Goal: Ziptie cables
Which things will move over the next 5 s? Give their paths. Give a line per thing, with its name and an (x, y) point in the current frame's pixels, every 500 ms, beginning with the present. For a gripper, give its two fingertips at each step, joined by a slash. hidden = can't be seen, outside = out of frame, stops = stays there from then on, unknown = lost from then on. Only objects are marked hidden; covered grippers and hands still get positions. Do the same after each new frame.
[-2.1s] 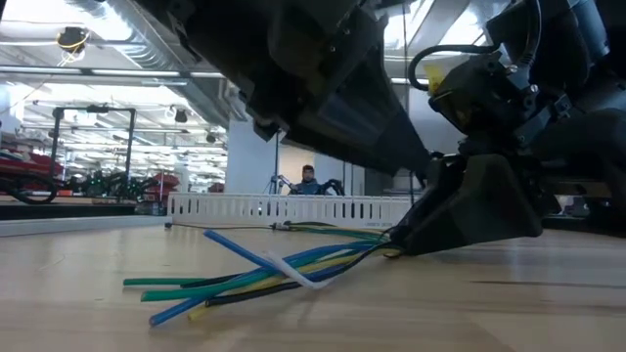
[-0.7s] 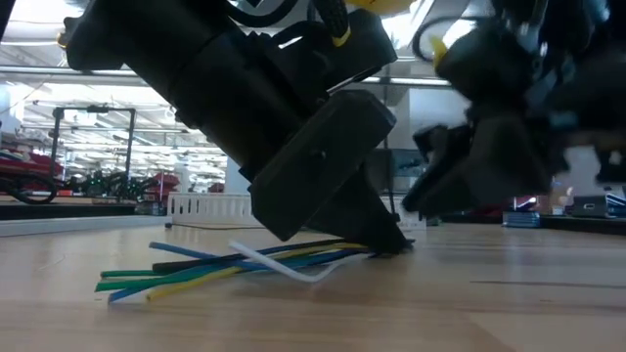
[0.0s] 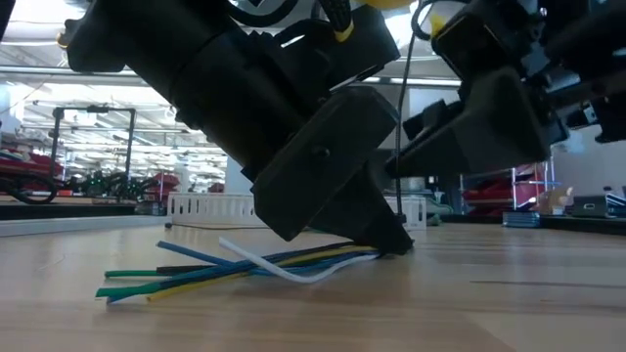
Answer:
bundle of multicoloured cables: (280, 260) (278, 261) (273, 263) (264, 267) (252, 264) (240, 260) (227, 255) (233, 253) stops
black zip tie: (398, 137) (392, 137) (396, 137) (421, 135) (417, 139) (404, 144) (391, 149) (402, 151) (414, 158) (427, 169) (420, 166)
robot's left gripper: (398, 247)/(399, 247) (397, 248)/(398, 249) (397, 241)/(397, 241) (373, 224)/(390, 226) (364, 247)/(387, 251) (287, 250)/(289, 262) (330, 195)/(344, 193) (344, 215)/(358, 218) (339, 217)/(352, 222) (335, 219)/(347, 225) (337, 217)/(347, 225)
robot's right gripper: (406, 170)/(393, 174) (390, 198)/(382, 198) (393, 203)/(393, 203) (388, 217)/(388, 217) (364, 215)/(364, 215) (366, 216)/(366, 216) (359, 210)/(359, 210) (360, 213)/(360, 213) (390, 244)/(386, 241) (394, 265)/(368, 236) (367, 251)/(353, 234)

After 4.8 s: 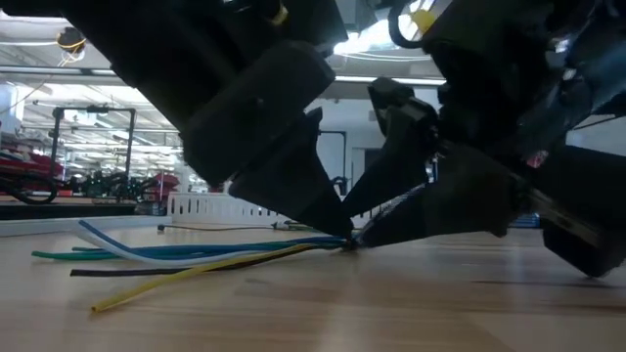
black zip tie: (435, 176) (396, 152) (352, 132) (353, 132) (354, 132) (354, 132) (354, 132) (354, 132) (359, 132) stops
robot's left gripper: (335, 219)/(345, 226) (338, 217)/(347, 225) (336, 217)/(345, 226) (336, 217)/(345, 225) (336, 217)/(345, 225) (336, 217)/(345, 225) (336, 217)/(345, 225) (336, 217)/(345, 226) (336, 207)/(345, 214) (330, 174)/(339, 180) (309, 183)/(316, 186)
robot's right gripper: (374, 260)/(354, 236) (357, 243)/(350, 234) (353, 239)/(353, 239) stops

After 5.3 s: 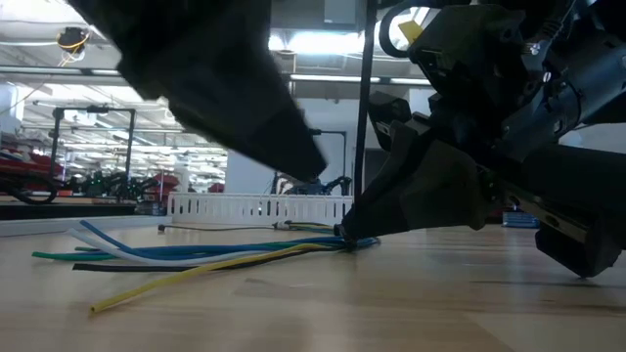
bundle of multicoloured cables: (235, 251) (234, 246) (236, 241) (229, 235) (228, 235) (221, 235) (216, 233) (214, 229) (213, 228) (215, 233) (208, 223)
black zip tie: (361, 132) (355, 132) (336, 127) (344, 120) (342, 120) (340, 118) (338, 115) (335, 110) (333, 108) (331, 116) (324, 102)
robot's left gripper: (313, 174)/(322, 170) (275, 263)/(279, 270) (231, 218)/(231, 226) (306, 153)/(312, 155) (339, 180)/(349, 185) (338, 183)/(348, 189) (351, 163)/(360, 163) (350, 166)/(358, 166) (350, 138)/(358, 135) (331, 172)/(339, 171) (333, 193)/(340, 194)
robot's right gripper: (352, 239)/(352, 239) (348, 237)/(348, 237) (329, 214)/(329, 214) (331, 164)/(331, 164) (330, 158)/(330, 158) (328, 153)/(328, 153) (326, 151)/(326, 151) (321, 146)/(321, 146) (319, 147)/(319, 147) (320, 149)/(320, 149) (312, 135)/(312, 135)

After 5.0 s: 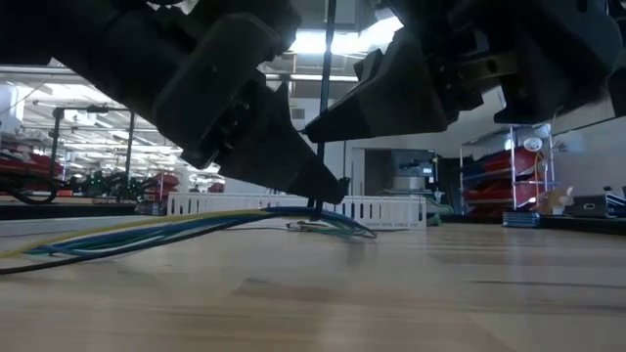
bundle of multicoloured cables: (208, 223) (207, 217) (206, 217) (201, 232) (198, 237) (196, 242) stops
black zip tie: (324, 102) (328, 96) (328, 96) (312, 115) (323, 121) (322, 127) (326, 128) (330, 129) (329, 129) (322, 129) (314, 129)
robot's left gripper: (333, 193)/(340, 194) (335, 170)/(340, 170) (337, 163)/(346, 162) (312, 201)/(312, 201) (308, 207)/(308, 207) (313, 202)/(313, 202) (316, 200)/(316, 200) (320, 197)/(320, 197) (321, 196)/(321, 196) (324, 191)/(324, 191) (315, 209)/(315, 209)
robot's right gripper: (312, 135)/(312, 135) (313, 139)/(313, 139) (313, 139)/(313, 139) (306, 79)/(306, 79) (334, 66)/(333, 67) (434, 54)/(405, 76) (442, 103)/(410, 120) (421, 143)/(385, 157) (390, 138)/(357, 150) (323, 151)/(309, 155) (311, 134)/(311, 134)

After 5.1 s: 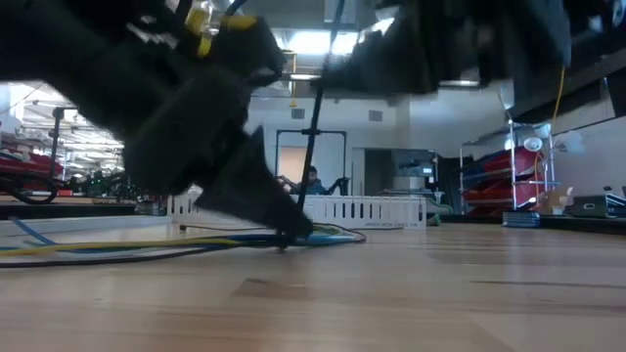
black zip tie: (313, 129) (328, 146) (340, 152) (347, 142) (359, 133) (353, 131) (346, 131) (298, 123) (312, 123) (319, 123) (320, 123)
robot's left gripper: (307, 233)/(307, 233) (305, 247)/(305, 247) (308, 245)/(308, 245) (311, 242)/(311, 242) (317, 237)/(317, 237) (317, 237)/(317, 237) (314, 238)/(314, 238) (317, 236)/(317, 236) stops
robot's right gripper: (313, 83)/(313, 83) (379, 88)/(379, 88) (389, 209)/(369, 211) (481, 203)/(451, 204) (421, 166)/(398, 164) (316, 234)/(301, 223) (303, 226)/(302, 226) (292, 171)/(292, 171) (294, 159)/(294, 159) (347, 146)/(346, 146) (339, 186)/(324, 183)

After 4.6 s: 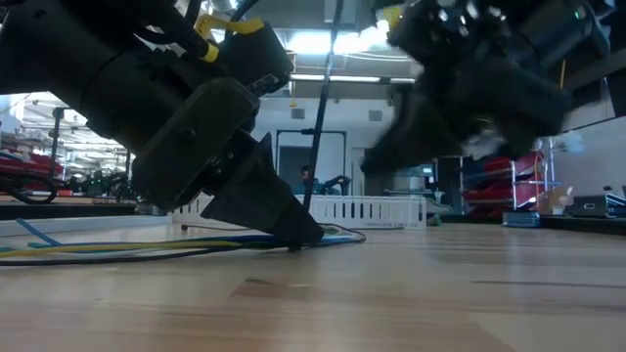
black zip tie: (320, 123) (321, 123) (319, 123) (317, 122) (328, 123) (328, 123) (332, 124) (336, 124) (337, 124) (342, 125) (325, 123)
robot's left gripper: (317, 237)/(317, 237) (319, 235)/(319, 235) (318, 236)/(318, 236) (301, 250)/(301, 250) (303, 251)/(303, 251) (307, 248)/(307, 248) (313, 243)/(313, 243) (315, 240)/(315, 240) (316, 238)/(316, 238) (305, 276)/(305, 276) (327, 222)/(328, 223)
robot's right gripper: (366, 172)/(364, 170) (323, 184)/(310, 180) (297, 189)/(297, 188) (308, 99)/(308, 99) (367, 80)/(367, 79) (460, 147)/(428, 147) (397, 172)/(366, 169) (308, 188)/(299, 184) (302, 175)/(302, 175) (328, 65)/(328, 65) (404, 126)/(394, 129)

